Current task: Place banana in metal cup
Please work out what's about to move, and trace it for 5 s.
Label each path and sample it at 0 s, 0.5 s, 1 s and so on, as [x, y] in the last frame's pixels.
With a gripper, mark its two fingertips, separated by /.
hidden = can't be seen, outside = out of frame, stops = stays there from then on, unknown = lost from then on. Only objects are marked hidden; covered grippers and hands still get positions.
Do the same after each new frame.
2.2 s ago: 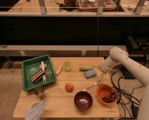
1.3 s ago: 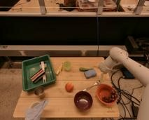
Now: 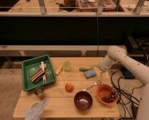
robot's right gripper: [100, 80]/[91, 67] [88, 74]/[78, 63] [76, 71]/[64, 61] [77, 71]/[65, 61] [71, 69]/[59, 60] [62, 65]/[52, 57] [62, 65]/[52, 58] [61, 67]/[53, 58] [60, 68]/[51, 60] [62, 70]/[54, 61] [61, 71]/[54, 64]

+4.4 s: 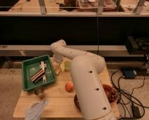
yellow banana: [59, 69] [60, 69] [60, 68] [62, 65] [60, 63] [57, 65] [48, 69] [48, 70] [42, 79] [34, 91] [28, 99]
robot's right gripper: [61, 70]/[53, 61] [62, 71]/[54, 63] [60, 69]/[57, 66] [62, 63]/[61, 62] [60, 59]/[59, 59] [57, 61]/[57, 60] [50, 65]/[49, 65] [48, 67]/[47, 66] [40, 75]/[39, 75] [29, 94]/[28, 94] [27, 95]/[26, 94]

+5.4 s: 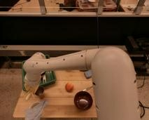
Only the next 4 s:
yellow banana: [30, 94] [32, 92] [32, 91] [32, 91] [33, 93] [34, 94] [35, 93] [35, 93] [37, 93]
robot's right gripper: [29, 91]/[28, 90] [31, 89]/[30, 88] [32, 87]/[31, 87] [32, 88]/[31, 87] [33, 90]/[32, 90] [34, 90]/[33, 89] [39, 92]/[31, 86] [42, 93]/[27, 84] [43, 92]/[29, 83]

